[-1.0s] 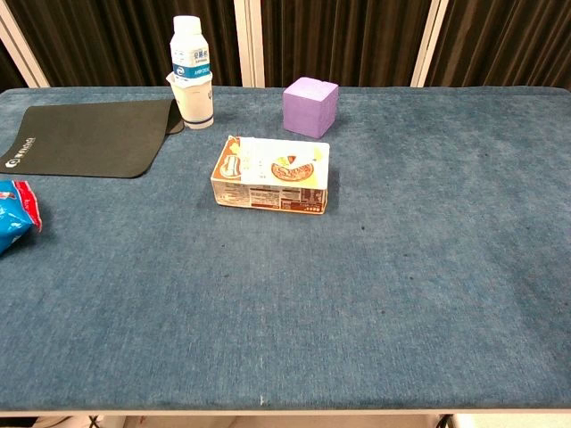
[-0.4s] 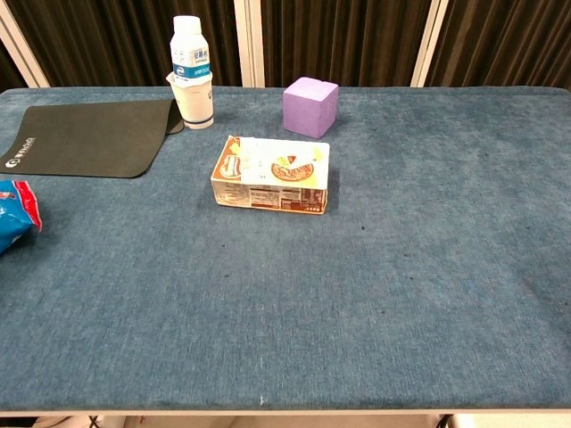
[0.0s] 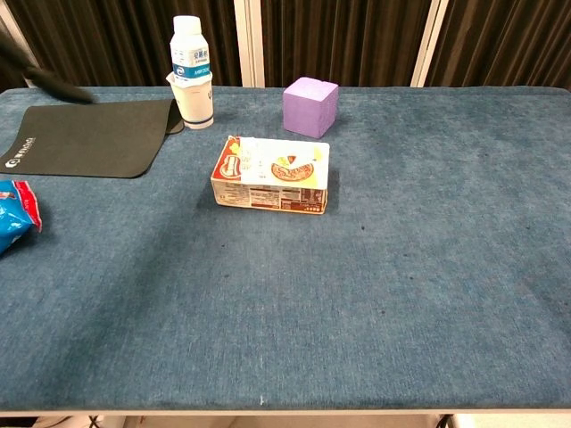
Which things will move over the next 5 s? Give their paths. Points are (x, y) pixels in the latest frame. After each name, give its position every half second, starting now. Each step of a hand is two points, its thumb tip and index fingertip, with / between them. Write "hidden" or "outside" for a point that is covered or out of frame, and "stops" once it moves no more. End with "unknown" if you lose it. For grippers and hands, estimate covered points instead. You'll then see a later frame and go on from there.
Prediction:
red and yellow biscuit box: (271, 174) (271, 174) (271, 174) (271, 174) (276, 159) (289, 121) (291, 126) (276, 140) (263, 132) (254, 133) (254, 133)
left robot hand: (93, 100)/(67, 0) (231, 162)/(285, 80) (277, 183)/(317, 115) (293, 204)/(324, 144) (305, 189)/(331, 128) (320, 122)/(315, 65) (312, 122)/(301, 66) (289, 141)/(283, 78) (265, 142)/(267, 61) (242, 139)/(256, 49) (235, 120)/(267, 27)

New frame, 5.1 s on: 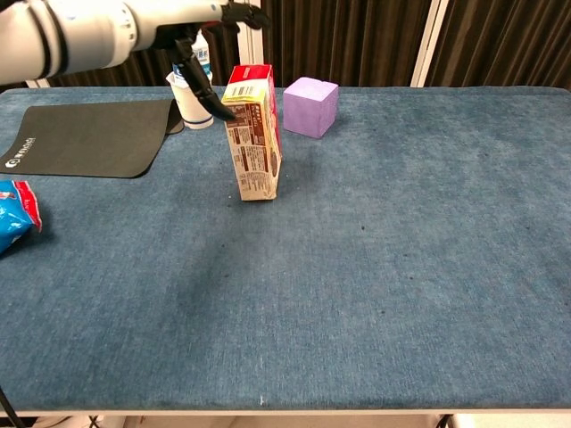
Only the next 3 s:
red and yellow biscuit box: (254, 133) (254, 133) (258, 128) (274, 116) (302, 117) (289, 159) (282, 171)
left robot hand: (234, 118)/(269, 24) (253, 132)/(279, 55) (259, 129)/(279, 61) (272, 110)/(282, 51) (287, 115)/(292, 61) (261, 165)/(270, 103) (213, 158)/(232, 74)

